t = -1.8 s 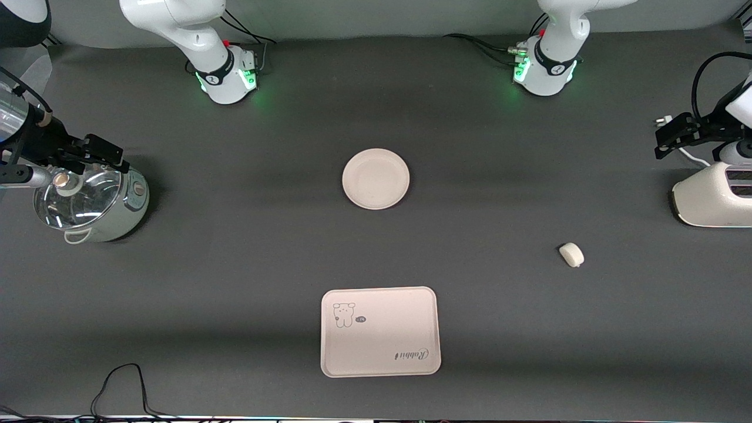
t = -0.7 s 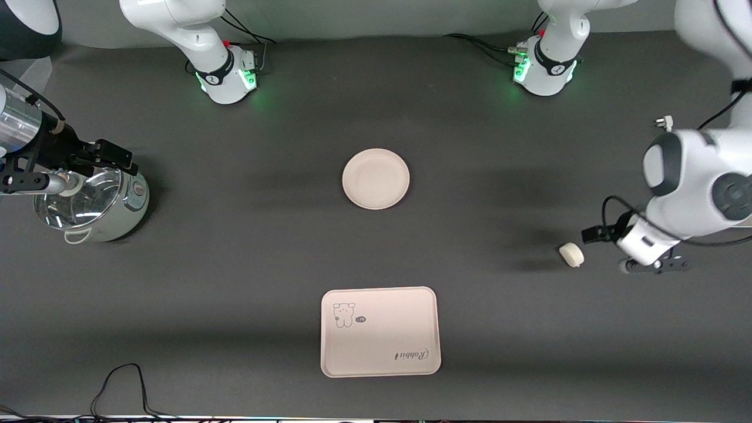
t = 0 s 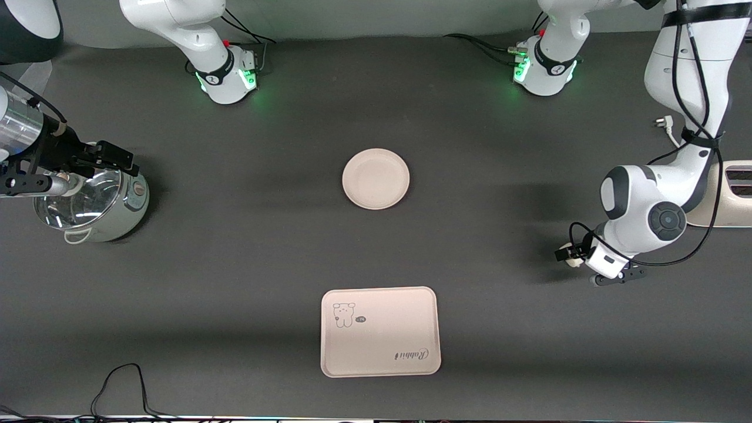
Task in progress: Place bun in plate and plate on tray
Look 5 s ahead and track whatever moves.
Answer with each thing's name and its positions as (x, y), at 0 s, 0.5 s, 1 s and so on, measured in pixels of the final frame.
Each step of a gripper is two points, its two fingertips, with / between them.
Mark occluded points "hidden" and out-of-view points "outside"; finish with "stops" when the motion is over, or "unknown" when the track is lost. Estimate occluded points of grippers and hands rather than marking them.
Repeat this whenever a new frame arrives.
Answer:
small white bun: (571, 254) (571, 254) (572, 244) (574, 229) (479, 178) hidden hidden hidden hidden (377, 181) (377, 181)
robot's left gripper: (560, 258)/(590, 251) (559, 257)/(580, 252) (566, 258)/(575, 256) (570, 231)/(581, 229) (488, 182)/(499, 178) (389, 169)/(398, 165) (370, 180)/(379, 176) (360, 186)/(387, 175) (387, 178)/(419, 165) (558, 174)/(604, 165) (657, 165)/(711, 164)
robot's right gripper: (95, 174)/(136, 173) (101, 176)/(141, 175) (104, 178)/(144, 176) (123, 178)/(161, 176) (175, 182)/(213, 177) (207, 193)/(241, 188) (222, 195)/(255, 189) (224, 195)/(256, 190) (244, 194)/(273, 189) (281, 186)/(310, 186) (306, 176)/(334, 181)

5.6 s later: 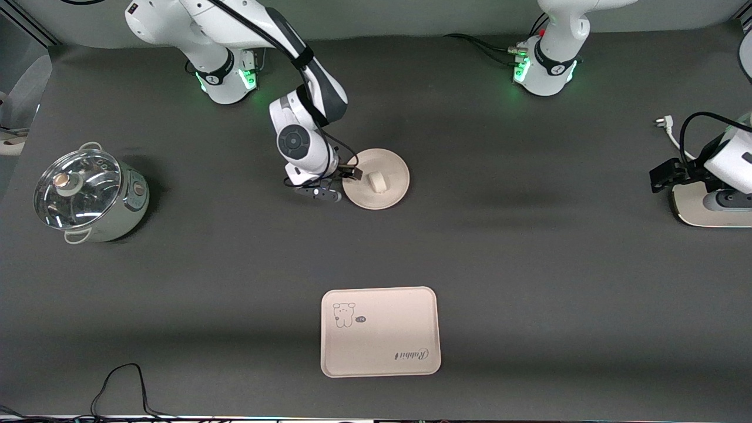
small white bun: (377, 181) (377, 181) (380, 186) (367, 194) (354, 214) (344, 242) (369, 278) (378, 324) (379, 348) stops
round white plate: (376, 179) (376, 179) (379, 183) (365, 190) (345, 203) (334, 227) (359, 261) (371, 308) (374, 333) stops
robot's left gripper: (655, 188)/(706, 188) (669, 176)/(720, 178) (668, 169)/(719, 172) (658, 168)/(711, 174) (662, 170)/(715, 175) stops
robot's right gripper: (327, 171)/(354, 177) (336, 174)/(358, 178) (348, 175)/(353, 176) (339, 178)/(341, 178) (312, 189)/(314, 189) (290, 212)/(292, 213) (323, 242)/(324, 243) (337, 293)/(339, 294) (347, 311)/(348, 311) (352, 308)/(353, 309) (345, 307)/(360, 315)

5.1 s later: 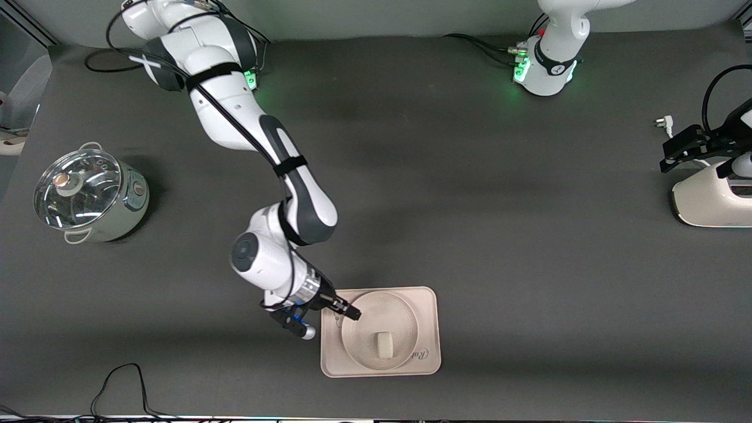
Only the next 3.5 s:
robot's right gripper: (338, 306)/(356, 316) (280, 286)/(311, 297) (209, 252)/(245, 257) (156, 224)/(195, 227) (119, 190)/(160, 188) (107, 188)/(147, 186) stops

